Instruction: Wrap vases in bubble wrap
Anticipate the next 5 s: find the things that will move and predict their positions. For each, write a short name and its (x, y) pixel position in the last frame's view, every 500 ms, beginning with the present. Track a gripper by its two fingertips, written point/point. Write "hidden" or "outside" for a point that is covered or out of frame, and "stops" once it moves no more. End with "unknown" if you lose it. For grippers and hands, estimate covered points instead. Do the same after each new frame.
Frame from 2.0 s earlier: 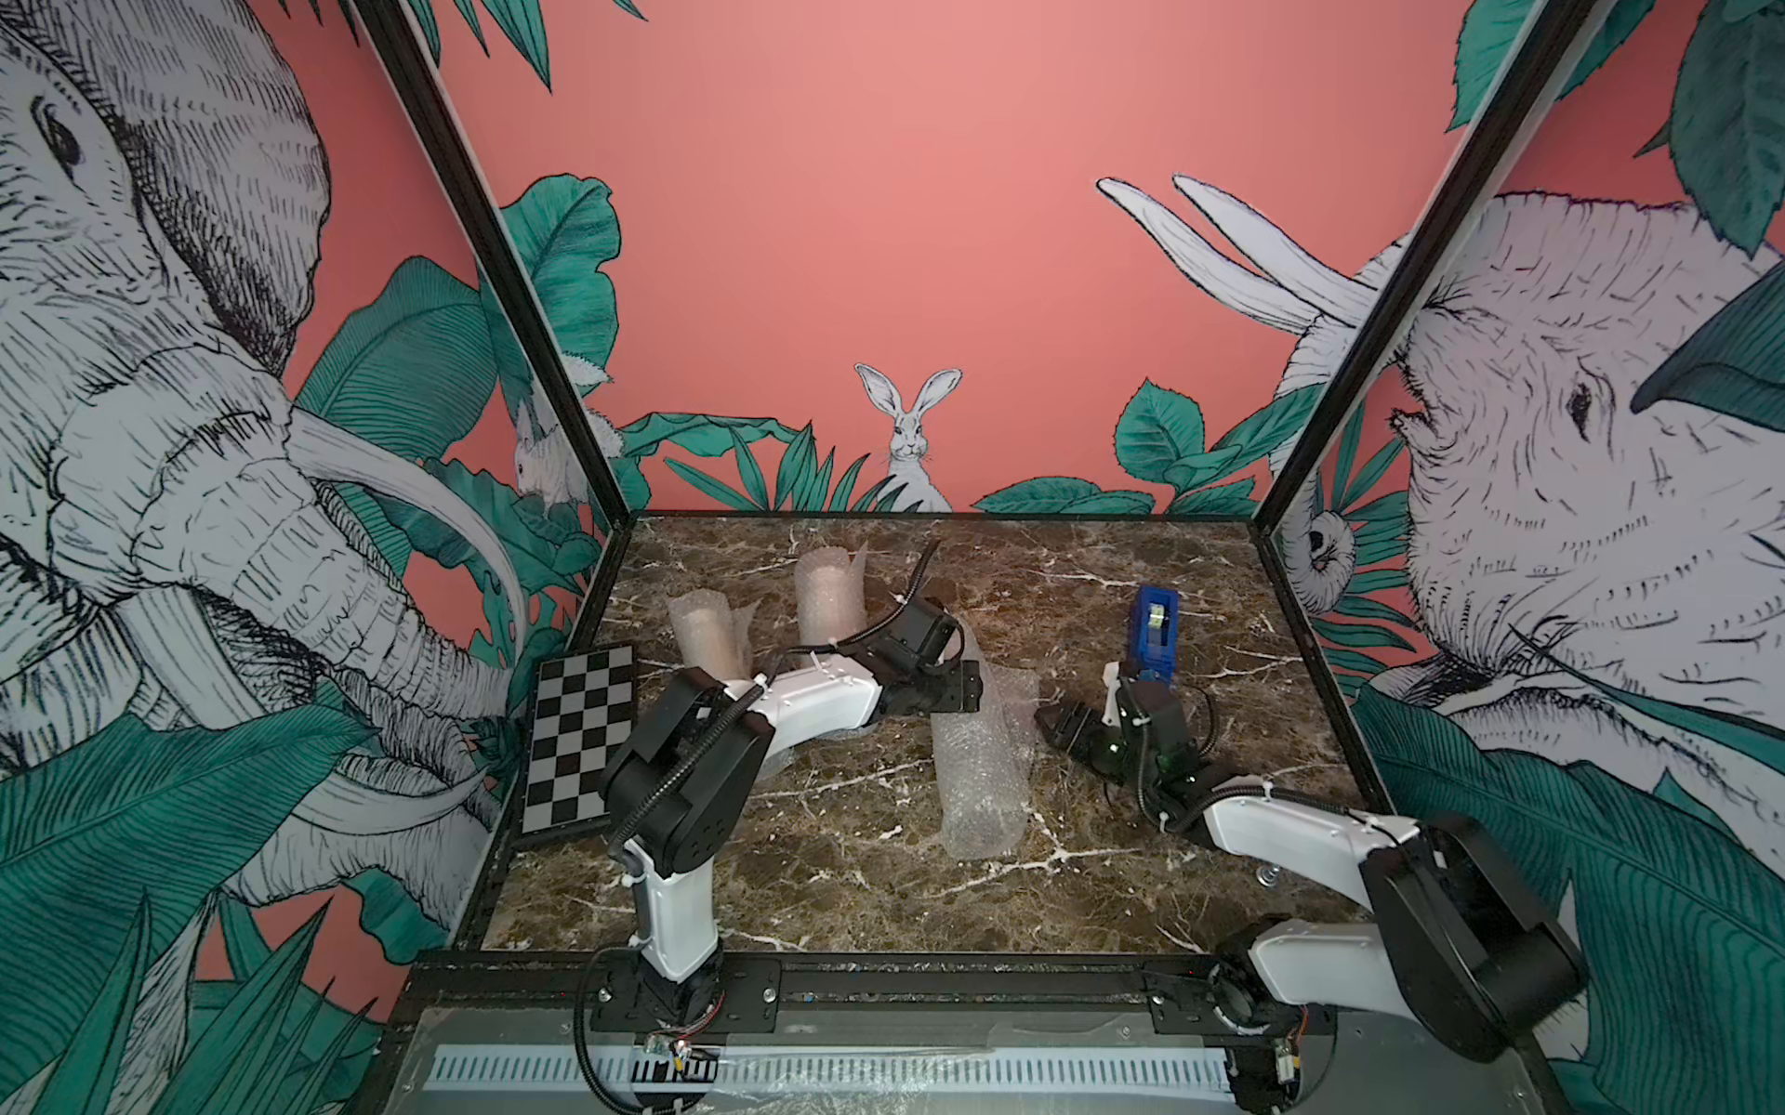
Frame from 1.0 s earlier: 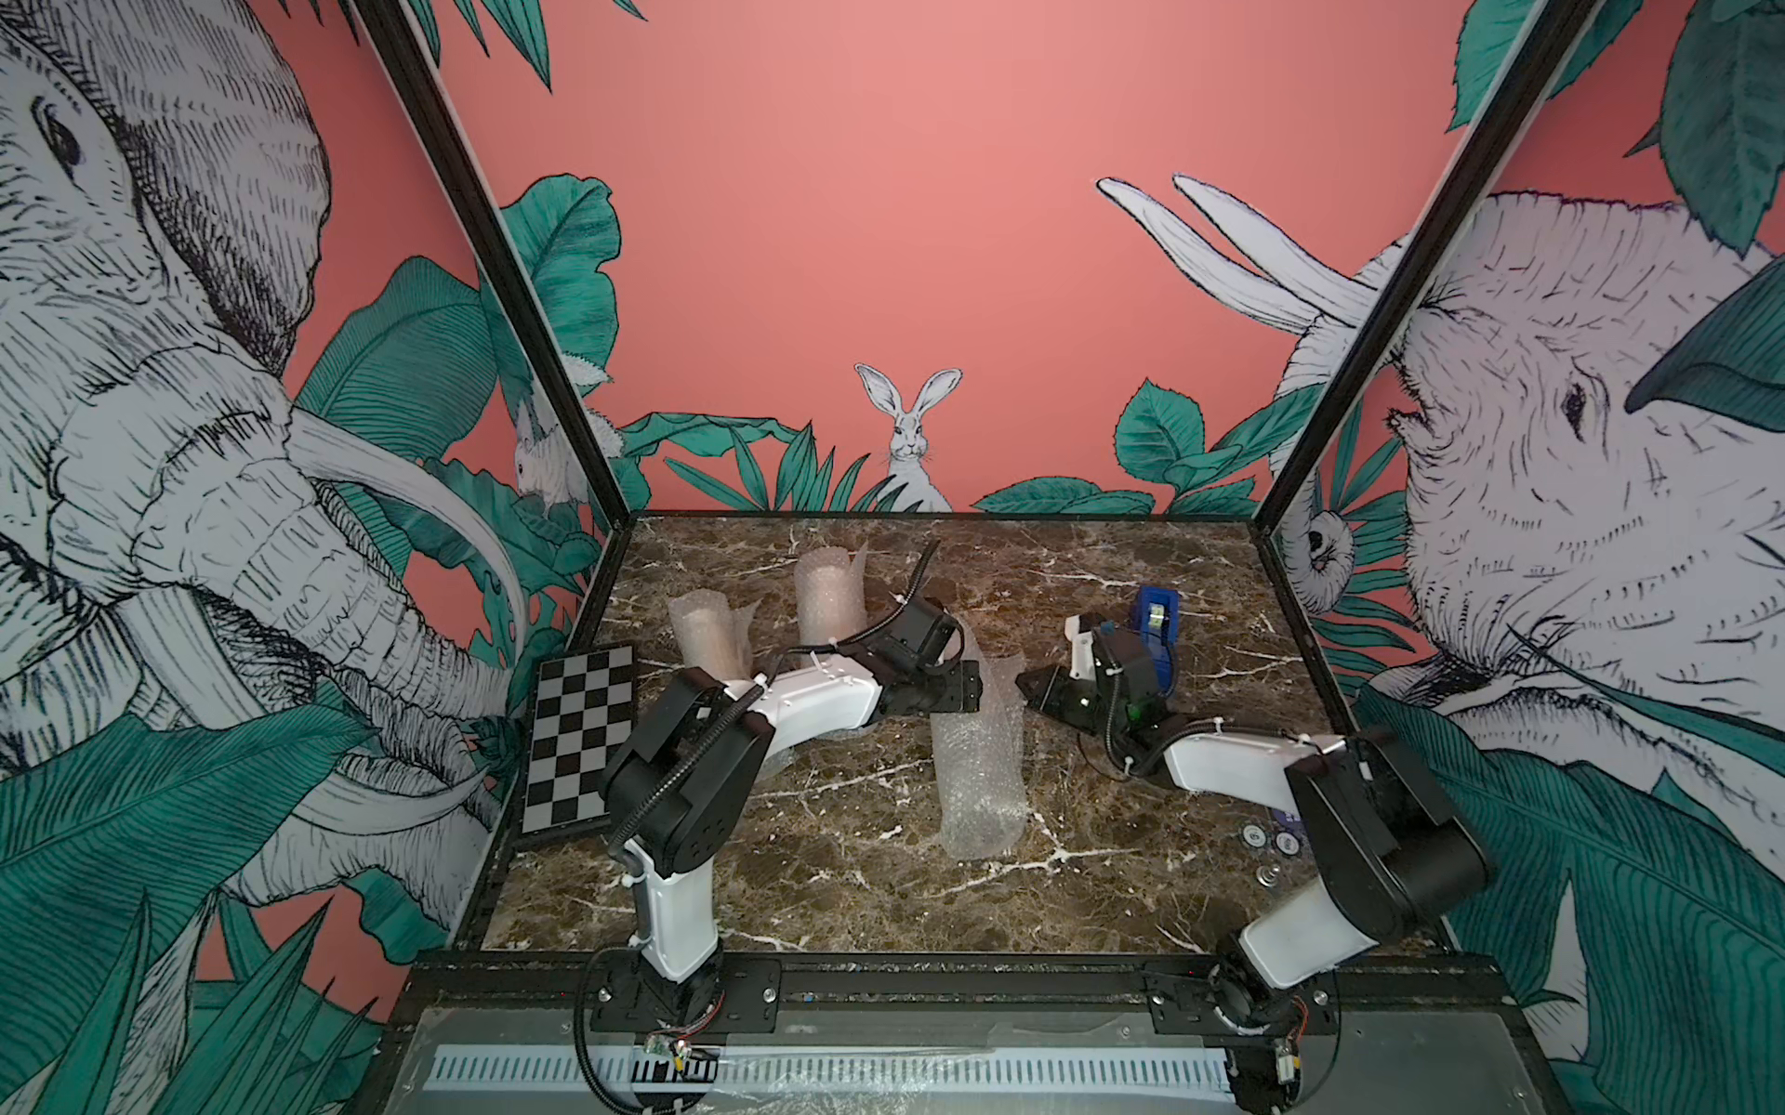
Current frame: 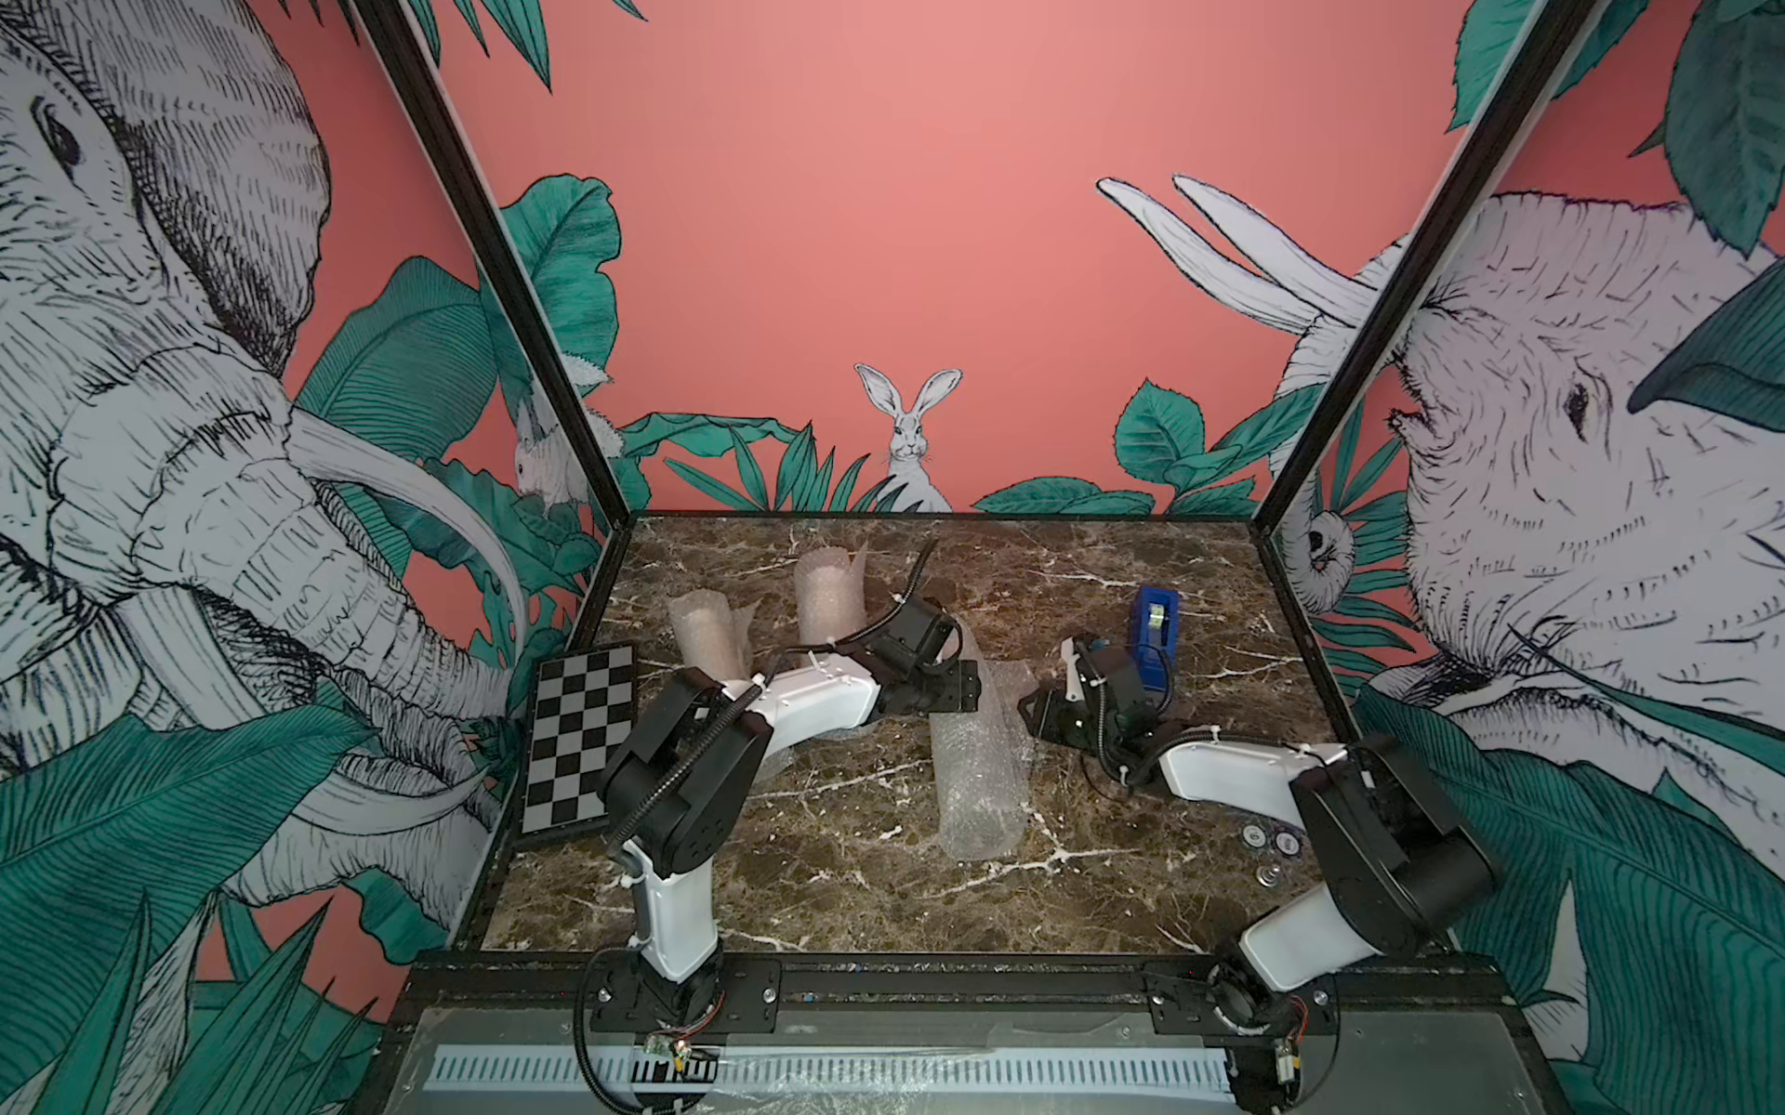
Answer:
right gripper: (1026, 725)/(1018, 702) (1008, 723)/(999, 700) (991, 728)/(982, 702) (983, 730)/(976, 702) (976, 732)/(968, 703) (974, 730)/(963, 704) (999, 721)/(986, 699) (1126, 688)/(1120, 670) (1174, 666)/(1172, 649) (1169, 652)/(1169, 636) (1160, 647)/(1160, 636)

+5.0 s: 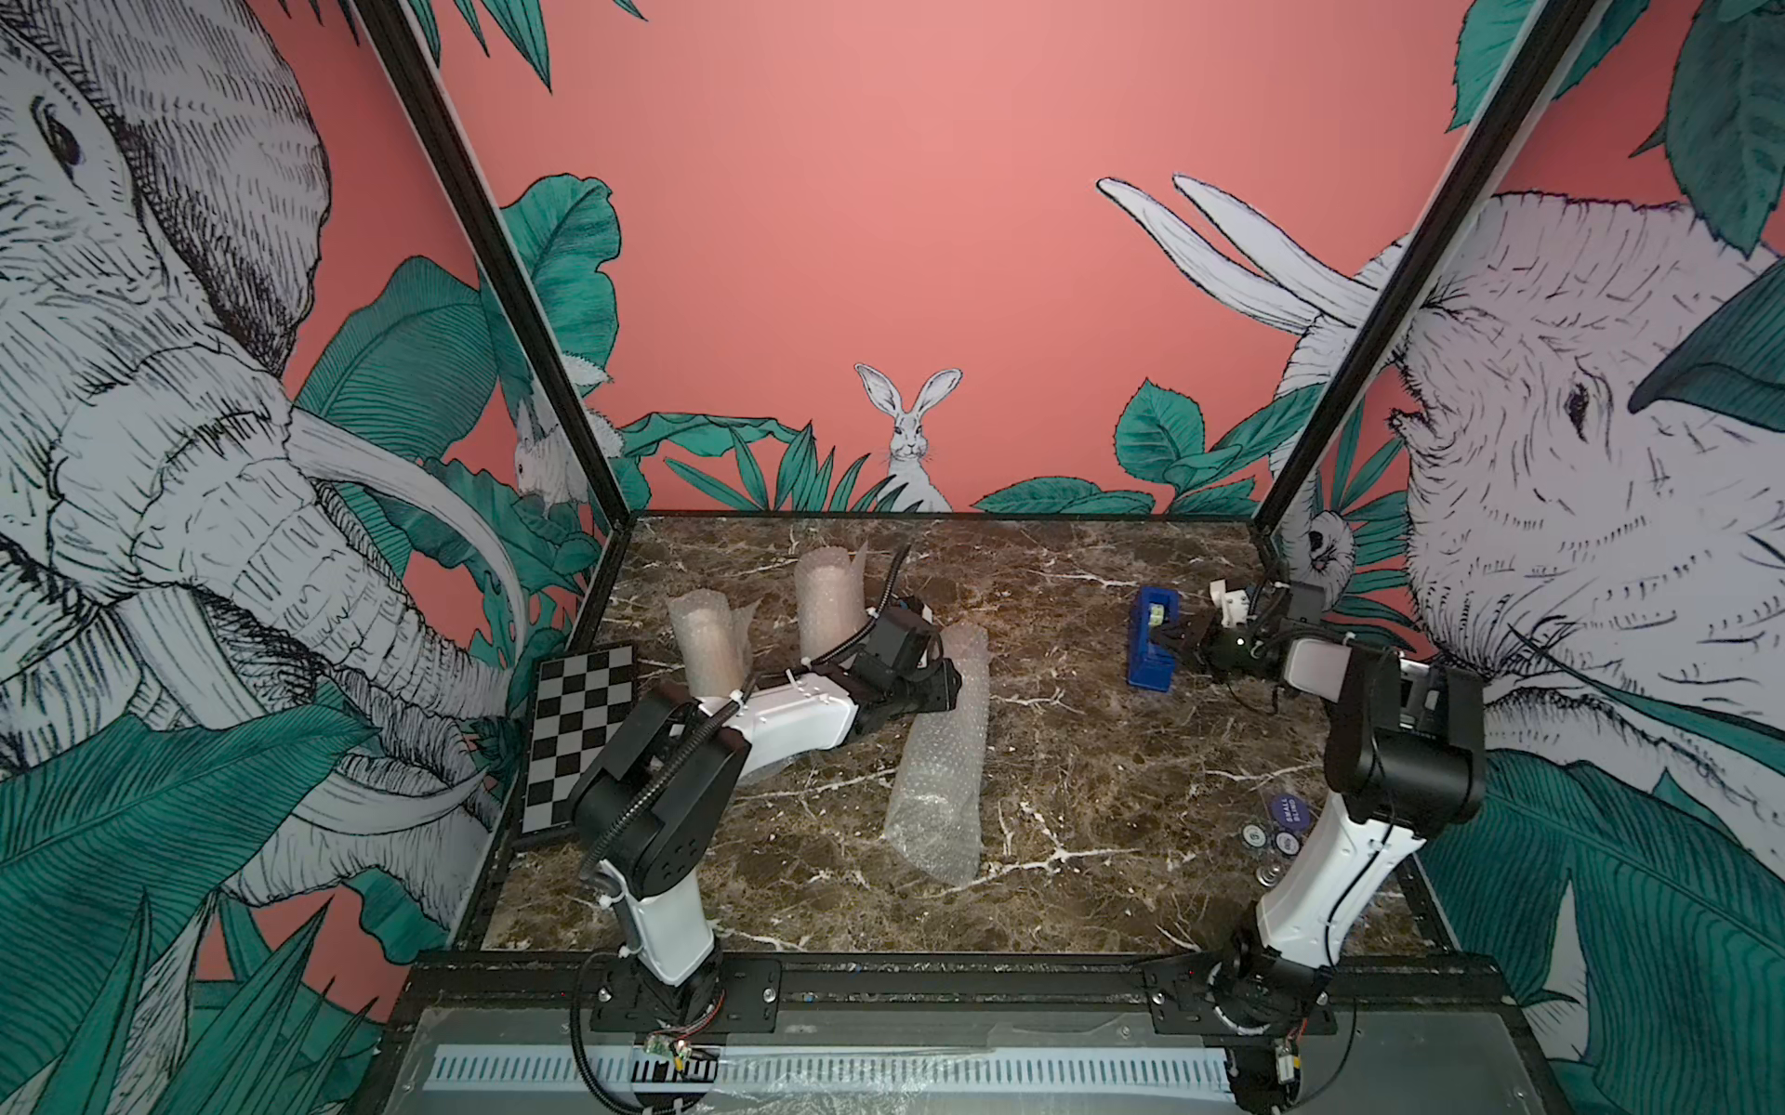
right gripper: (1160, 647)/(1160, 636) (1156, 644)/(1156, 636) (1159, 646)/(1159, 638) (1178, 660)/(1178, 652) (1171, 695)/(1171, 686) (1140, 707)/(1140, 699) (1057, 695)/(1057, 689) (988, 734)/(988, 728) (975, 747)/(975, 742) stops

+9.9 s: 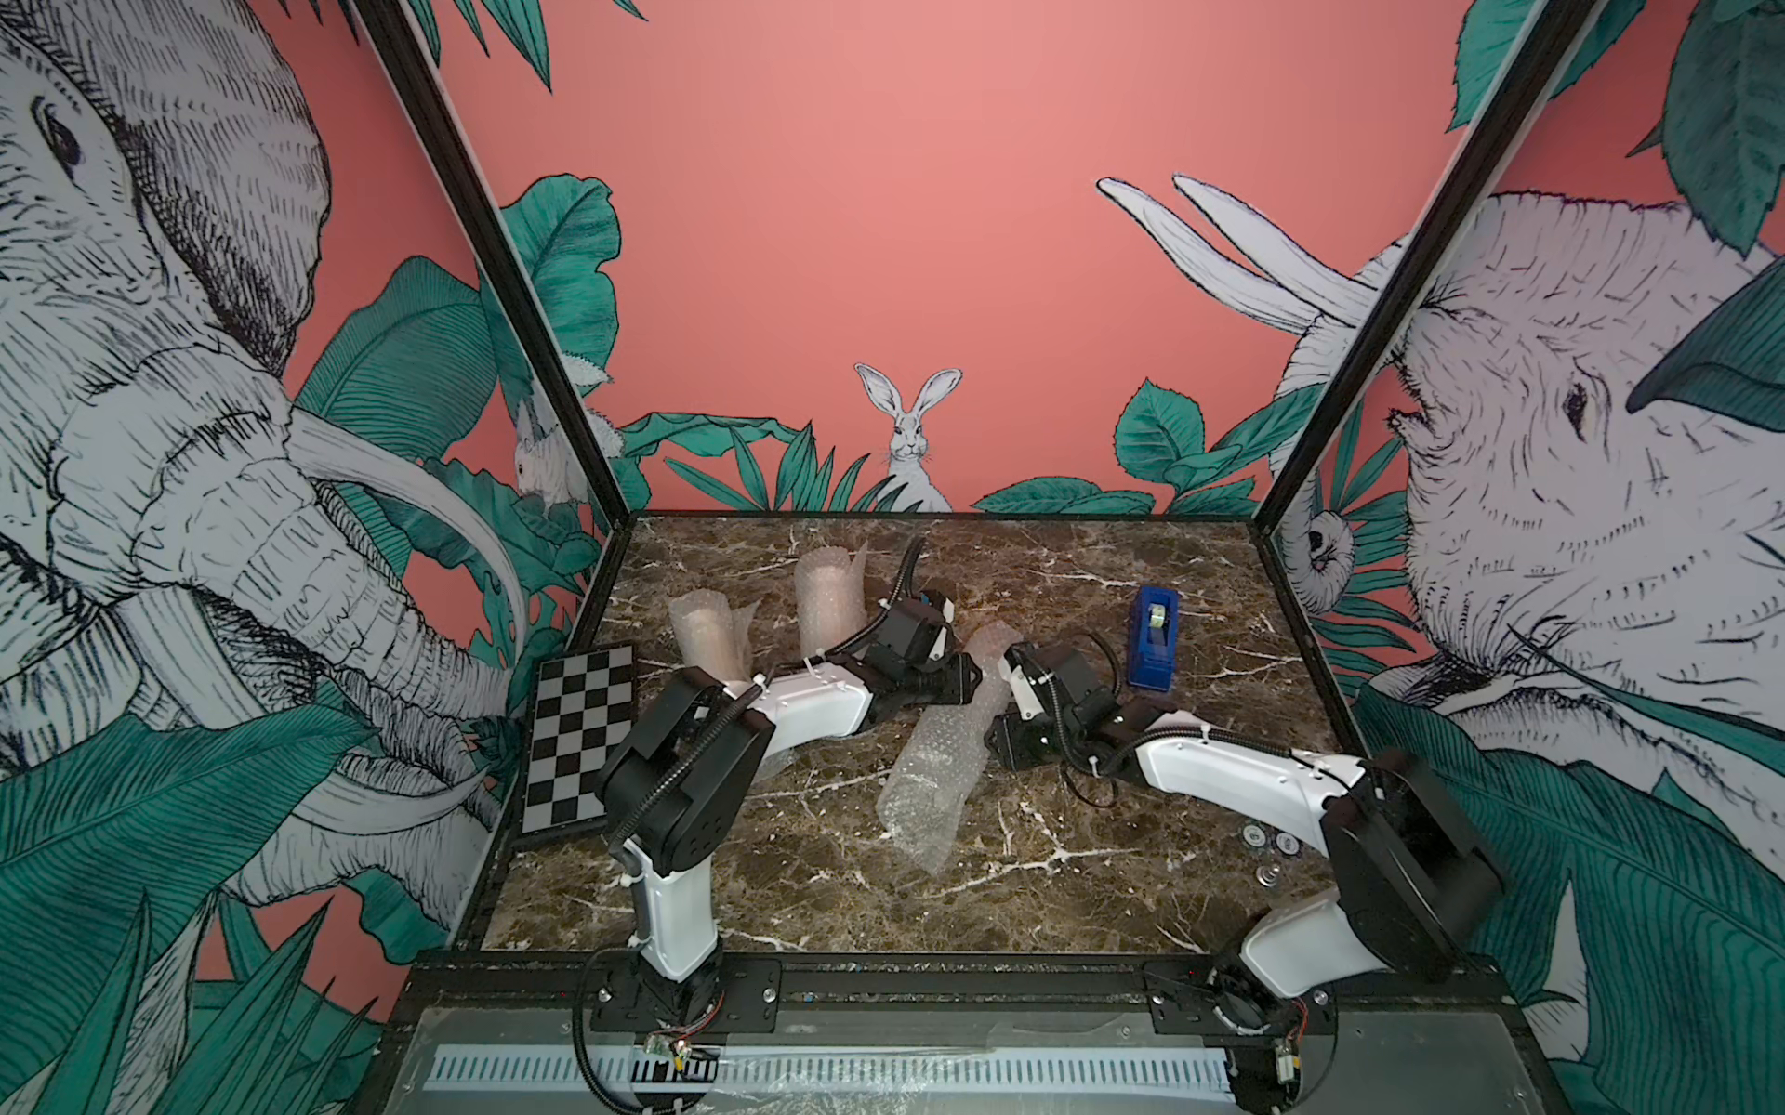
bubble-wrapped vase: (946, 747) (946, 747) (946, 747) (945, 747) (943, 747) (944, 748) (948, 750) (948, 750) (945, 735) (932, 664) (922, 627)
left gripper: (971, 700)/(976, 672) (971, 700)/(976, 672) (971, 700)/(976, 672) (971, 700)/(976, 672) (971, 700)/(976, 672) (972, 702)/(978, 674) (975, 714)/(987, 685) (971, 730)/(988, 701) (966, 737)/(986, 716) (942, 662)/(966, 658) (909, 621)/(934, 618)
right gripper: (987, 747)/(985, 733) (989, 751)/(985, 735) (991, 757)/(984, 737) (977, 749)/(969, 730) (958, 746)/(949, 727) (965, 749)/(957, 726) (1021, 768)/(1016, 735) (1027, 774)/(1021, 740) (1048, 769)/(1044, 732) (1088, 765)/(1087, 726) (1118, 762)/(1118, 724)

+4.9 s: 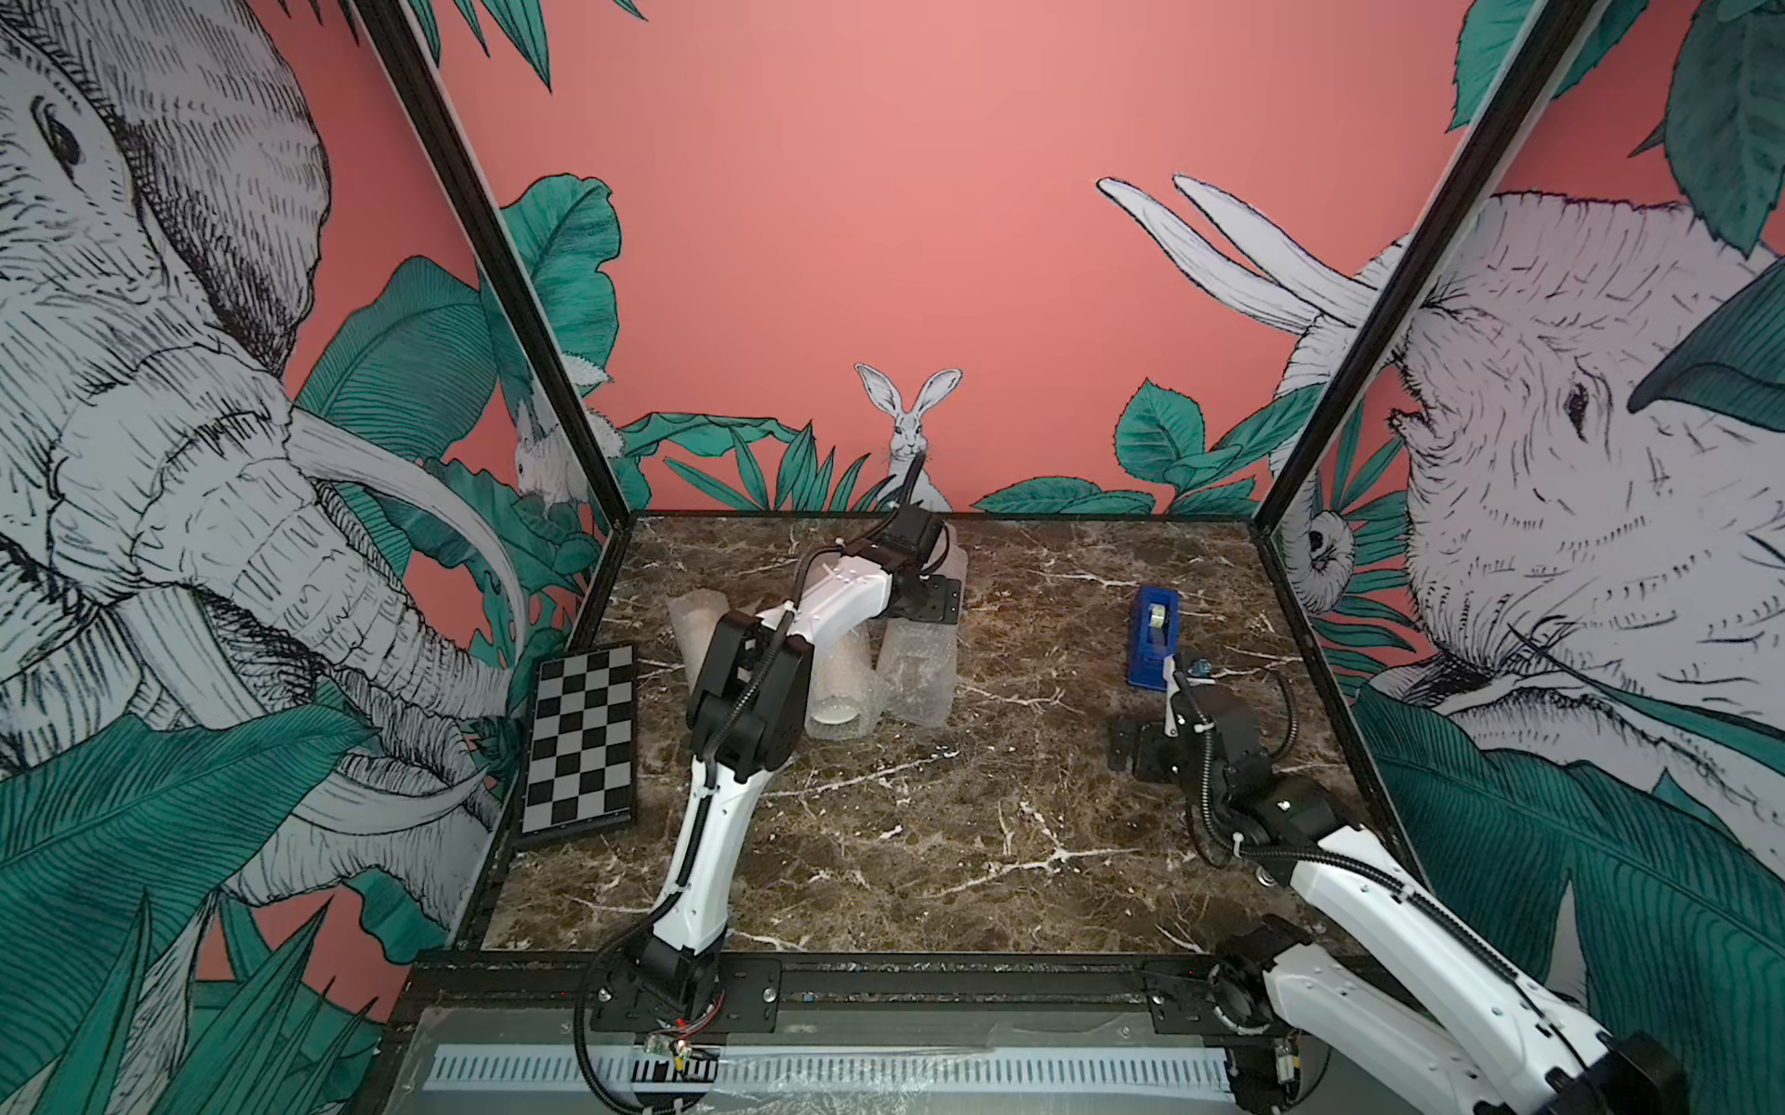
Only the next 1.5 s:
left gripper: (932, 622)/(957, 619) (848, 619)/(873, 614) (758, 682)/(787, 677) (736, 713)/(768, 708)
right gripper: (1110, 764)/(1110, 725) (1141, 757)/(1141, 720) (1145, 741)/(1145, 709) (1139, 726)/(1139, 697)

